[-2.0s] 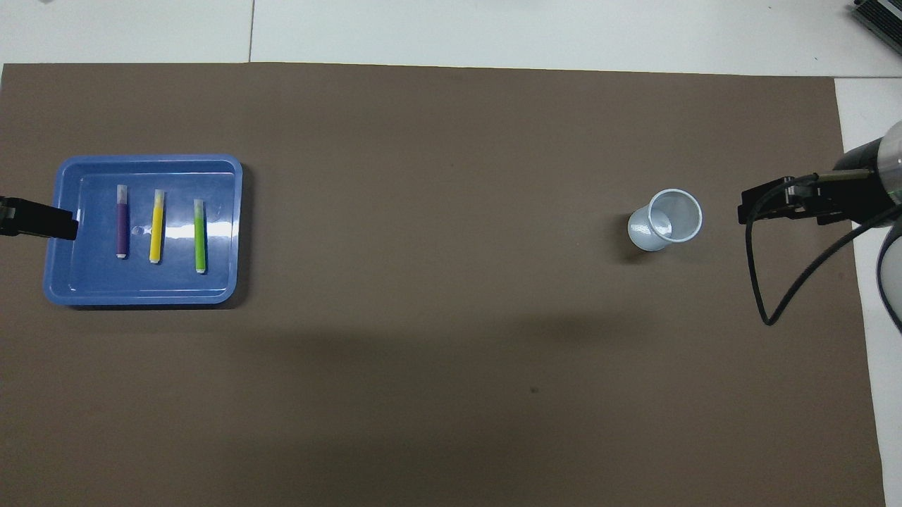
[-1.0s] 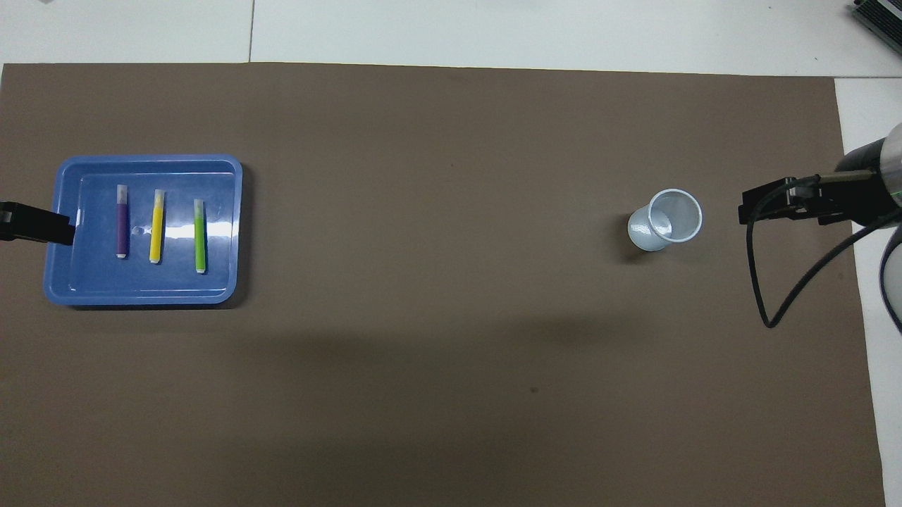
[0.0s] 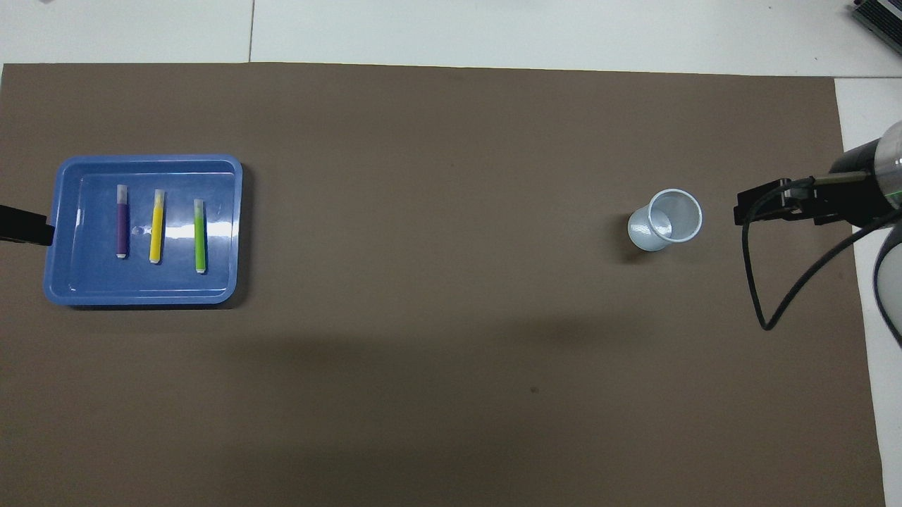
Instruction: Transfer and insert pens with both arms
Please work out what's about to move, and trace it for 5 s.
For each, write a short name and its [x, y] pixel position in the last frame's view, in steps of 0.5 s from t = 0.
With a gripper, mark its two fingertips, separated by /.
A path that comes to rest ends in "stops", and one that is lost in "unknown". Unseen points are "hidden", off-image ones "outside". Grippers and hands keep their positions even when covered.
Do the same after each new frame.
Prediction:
robot's left gripper: [42, 234]/outside [23, 252]/outside [57, 258]/outside [83, 237]/[11, 235] [118, 230]/[57, 233] [176, 233]/[135, 242] [204, 233]/[162, 242] [234, 221]/[196, 234] [199, 219]/[162, 227] [206, 218]/[177, 224] [209, 220]/[191, 224]
robot's right gripper: [815, 216]/[740, 216] [789, 217]/[714, 221] [716, 226]/[646, 236] [607, 238]/[542, 243] [557, 249]/[493, 246] [454, 258]/[394, 233] [390, 259]/[334, 226] [374, 273]/[317, 243] [365, 288]/[307, 260] stops

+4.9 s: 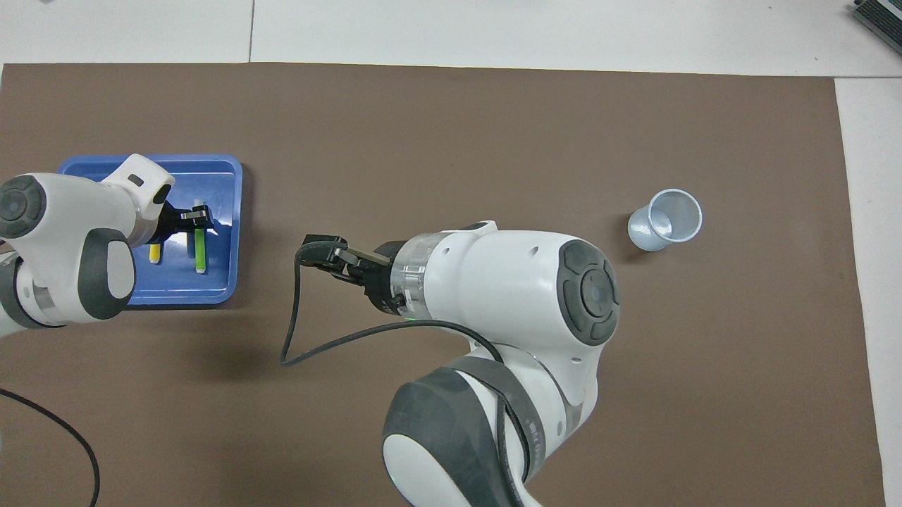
green pen: [200, 237] [200, 235] [187, 228] [219, 221] [286, 220] [341, 222] [359, 222] [372, 217] [378, 213] stops
robot's left gripper: [209, 220]/[189, 224] [203, 220]/[195, 222] [177, 209]/[169, 212] [208, 208]/[201, 215] [297, 215]/[293, 224] [340, 216]/[337, 226] [357, 216]/[355, 227] [370, 209]/[369, 220] stops
robot's right gripper: [366, 287]/[308, 258] [369, 283]/[311, 255] [368, 284]/[310, 256] [369, 284]/[311, 253] [403, 252]/[346, 231] [434, 211]/[385, 201] [423, 202]/[383, 192] [403, 210]/[371, 203] [400, 208]/[376, 203] [403, 203]/[383, 198] [401, 201]/[390, 198]

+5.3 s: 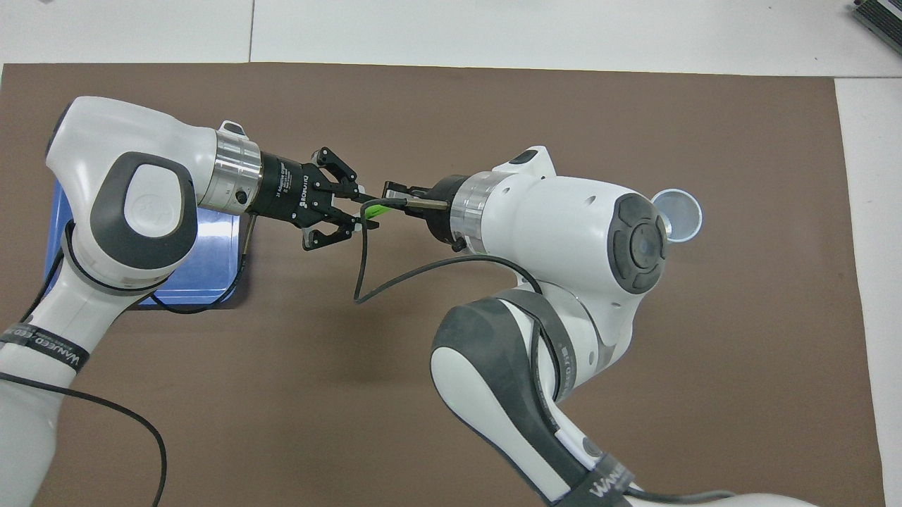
green pen: [385, 208] [389, 207] hidden [554, 207] [620, 195] [672, 184] [687, 182] [685, 187] [676, 199] [667, 215] [659, 220]
robot's left gripper: [375, 201]/[374, 223] [367, 180]/[360, 240] [383, 191]/[372, 254] [370, 204]/[353, 265] [362, 229]/[327, 283] [288, 224]/[242, 274] [223, 211]/[178, 241] [187, 190]/[134, 207] [173, 194]/[119, 204] [161, 207]/[109, 214] [161, 189]/[113, 193]
robot's right gripper: [399, 200]/[388, 197] [401, 202]/[390, 200] [441, 209]/[429, 210] [541, 192]/[529, 195] [628, 181]/[618, 187] [711, 167]/[702, 175] [698, 167]/[689, 176] [702, 172]/[694, 181] [686, 187]/[679, 195] [675, 204]/[669, 212] [680, 202]/[663, 224]

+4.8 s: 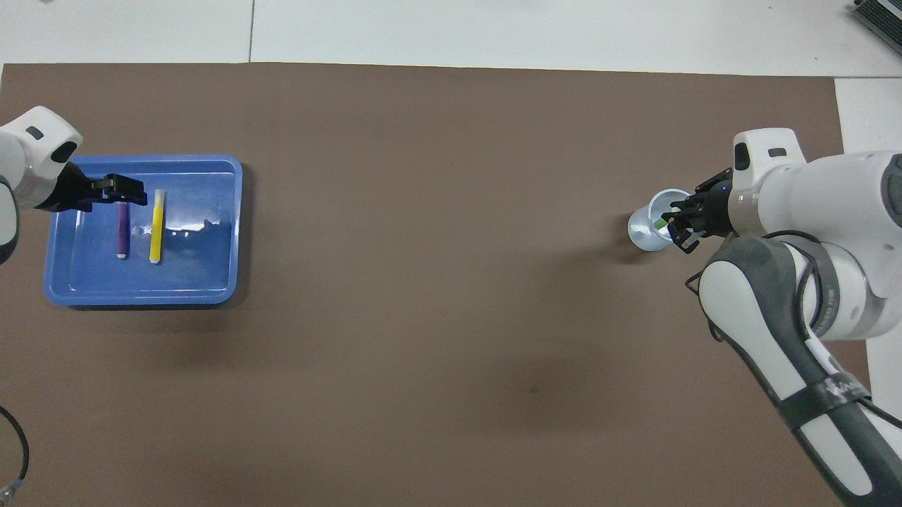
yellow pen: [156, 227] [156, 227] [156, 227] [157, 227] [162, 230] [164, 234] [203, 238] [257, 239] [302, 235] [341, 232] [367, 230]
robot's left gripper: [140, 197]/[87, 203] [185, 191]/[141, 194] [175, 201]/[135, 203] [179, 217]/[149, 218] [165, 221]/[156, 222] [164, 224]/[155, 225] [208, 229]/[200, 234] [264, 233]/[258, 241] [314, 230]/[309, 240] [347, 227]/[343, 236] [368, 223]/[364, 233]
robot's right gripper: [673, 209]/[666, 218] [698, 181]/[665, 222] [729, 177]/[675, 205] [718, 207]/[655, 218] [639, 219]/[576, 222] [598, 202]/[540, 193] [534, 195]/[482, 167] [483, 196]/[437, 163] [438, 212]/[398, 177] [415, 224]/[380, 193] [400, 231]/[371, 206]

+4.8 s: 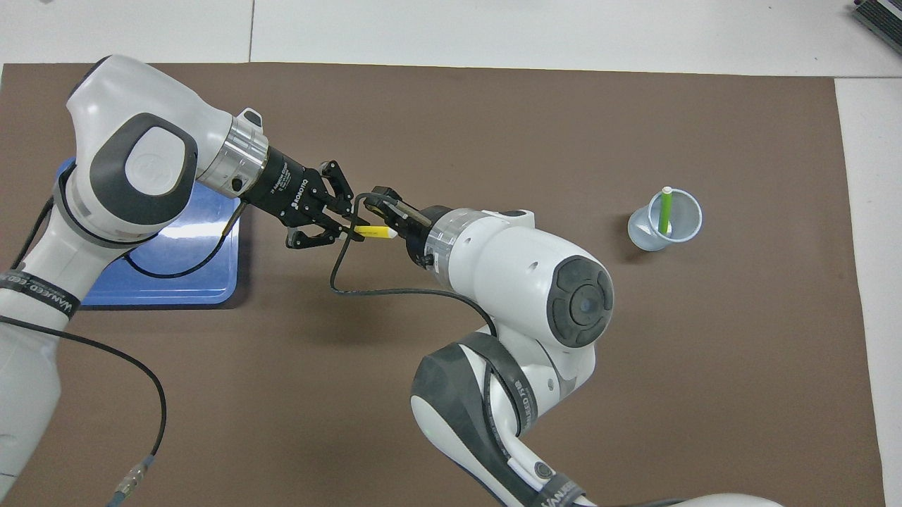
yellow pen: [365, 231] [372, 228] [377, 226] [386, 223] [442, 218] [560, 205] [681, 196] [704, 213] [706, 216] [695, 207] [684, 213]
purple pen: hidden hidden hidden hidden [123, 221] [123, 221] [123, 221] [123, 221] [124, 222] [135, 230] [179, 242]
robot's left gripper: [363, 225]/[360, 235] [369, 222]/[366, 232] [369, 221]/[365, 231] [360, 199]/[341, 248] [281, 208]/[246, 250] [208, 202]/[158, 214] [157, 182]/[105, 186] [142, 186]/[96, 189] [143, 201]/[105, 203] [134, 215]/[126, 215] [180, 231]/[172, 235]
robot's right gripper: [402, 229]/[371, 204] [393, 226]/[378, 214] [390, 224]/[382, 217] [398, 219]/[389, 213] [444, 212]/[433, 208] [577, 187]/[565, 188] [697, 172]/[686, 177] [709, 195]/[699, 201] [722, 201]/[713, 208] [702, 187]/[693, 195] [693, 191]/[684, 199]

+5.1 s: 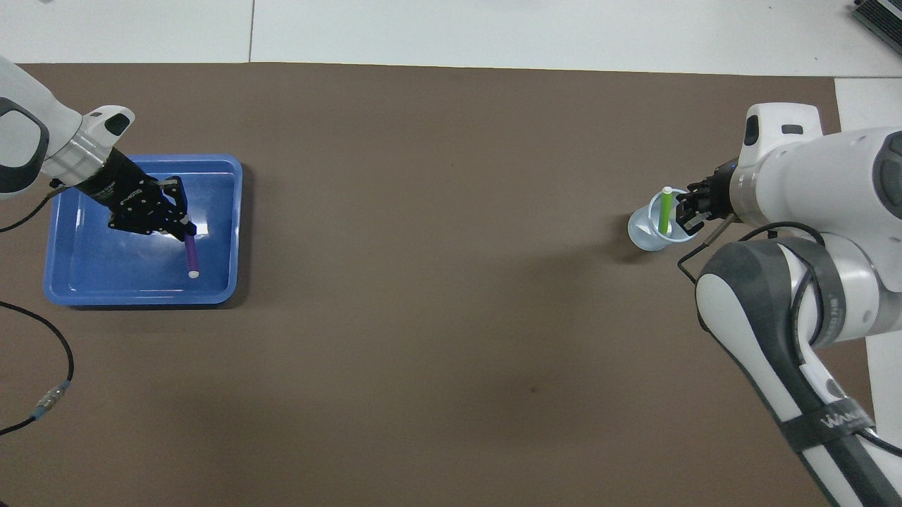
yellow pen: [682, 214] [669, 219] [663, 213] [662, 213] [662, 213] hidden hidden [662, 213] stops
purple pen: [189, 244] [234, 233] [303, 239] [343, 230] [366, 227] [373, 220] [378, 216] [381, 213] [383, 212] [385, 207] [408, 205]
robot's left gripper: [190, 231]/[183, 235] [238, 228]/[232, 235] [308, 236]/[302, 244] [340, 225]/[335, 234] [362, 223]/[358, 232] [369, 217]/[365, 227] [373, 213]/[370, 222] [376, 210]/[373, 220] [376, 209]/[373, 219] [372, 205]/[369, 214] [375, 197]/[366, 227]
robot's right gripper: [691, 191]/[682, 200] [676, 198]/[668, 206] [691, 183]/[656, 217] [637, 188]/[583, 205] [576, 193]/[524, 171] [493, 193]/[453, 149] [449, 202]/[415, 158] [418, 210]/[390, 176] [406, 211]/[385, 187] [401, 205]/[393, 196] [417, 202]/[408, 195]

